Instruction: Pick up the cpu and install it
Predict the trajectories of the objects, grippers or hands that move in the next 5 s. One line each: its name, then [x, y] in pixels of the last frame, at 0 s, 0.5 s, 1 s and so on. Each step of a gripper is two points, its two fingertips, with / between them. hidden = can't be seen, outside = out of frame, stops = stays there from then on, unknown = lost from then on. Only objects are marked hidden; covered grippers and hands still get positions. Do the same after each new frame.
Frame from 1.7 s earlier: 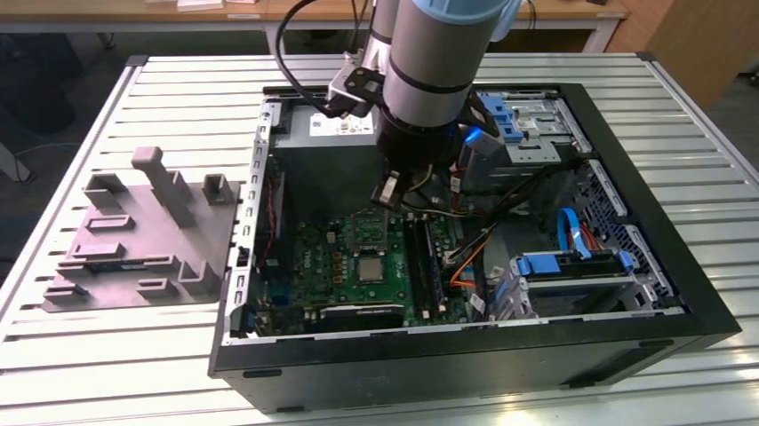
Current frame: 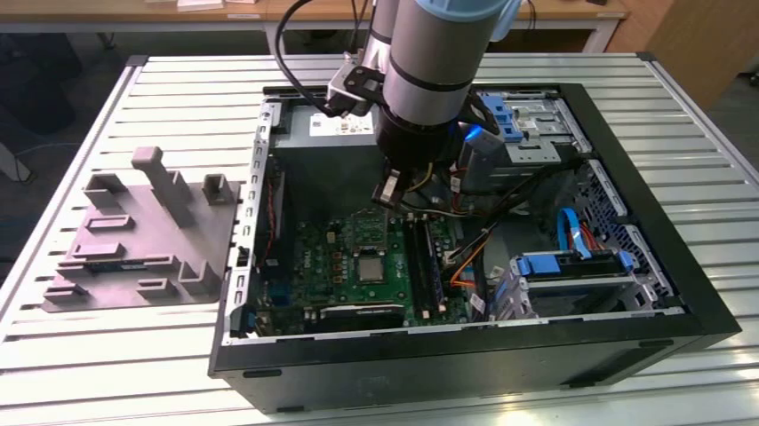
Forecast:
gripper: [394, 207]/[393, 208] [394, 207]/[393, 207] [394, 206]/[393, 207] [393, 206]/[393, 207] [393, 206]/[393, 206] [393, 209]/[393, 209] [393, 213]/[393, 213] [392, 217]/[392, 217] [392, 221]/[392, 221] [393, 224]/[393, 224] [393, 227]/[393, 228]

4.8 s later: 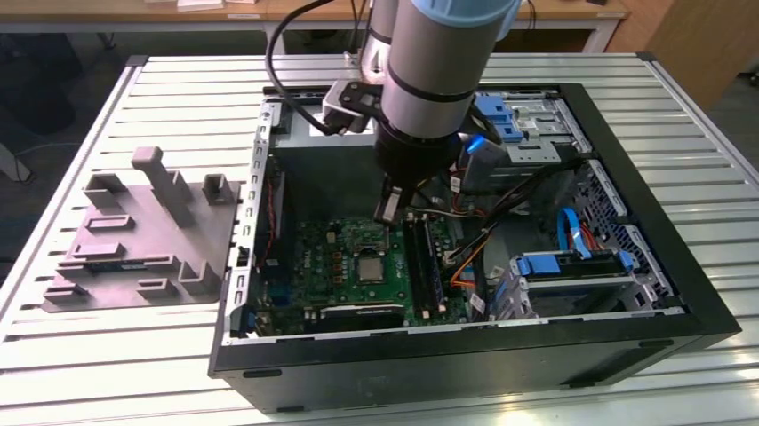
metal CPU socket load plate: [370, 237] [370, 250] [370, 263] [370, 269] stops

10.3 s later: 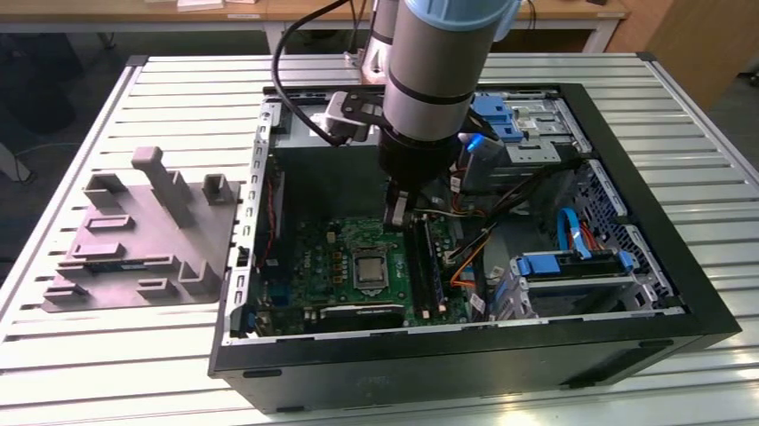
thin metal socket lever: [389, 237] [389, 238] [389, 239] [389, 241] [389, 243] [389, 245] [389, 246] [389, 248] stops
gripper: [397, 230]/[397, 231] [397, 231]/[397, 231] [397, 233]/[397, 233] [396, 239]/[396, 239] [396, 244]/[396, 244] [397, 245]/[397, 246] [397, 248]/[397, 248] [398, 252]/[398, 252] [398, 254]/[398, 255] stops

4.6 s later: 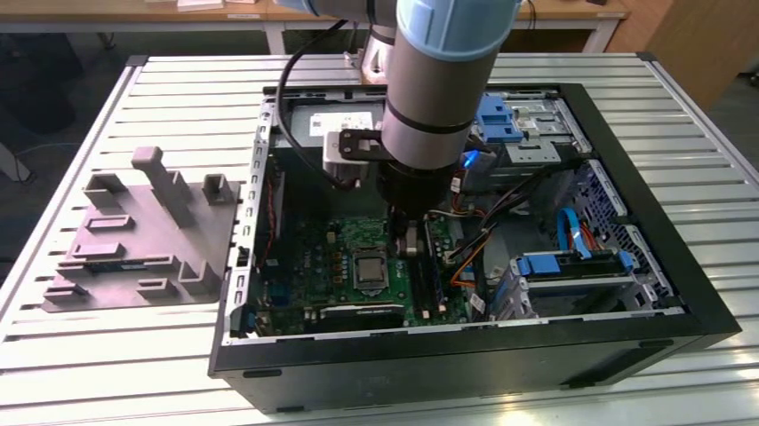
thin metal socket lever: [390, 252] [390, 254] [390, 256] [390, 258] [391, 260] [391, 263] [391, 265] stops
gripper: [398, 257]/[398, 257] [398, 260]/[399, 260] [398, 262]/[398, 263] [398, 265]/[398, 266] [399, 269]/[399, 270] [399, 274]/[399, 275] [399, 277]/[399, 277] stops

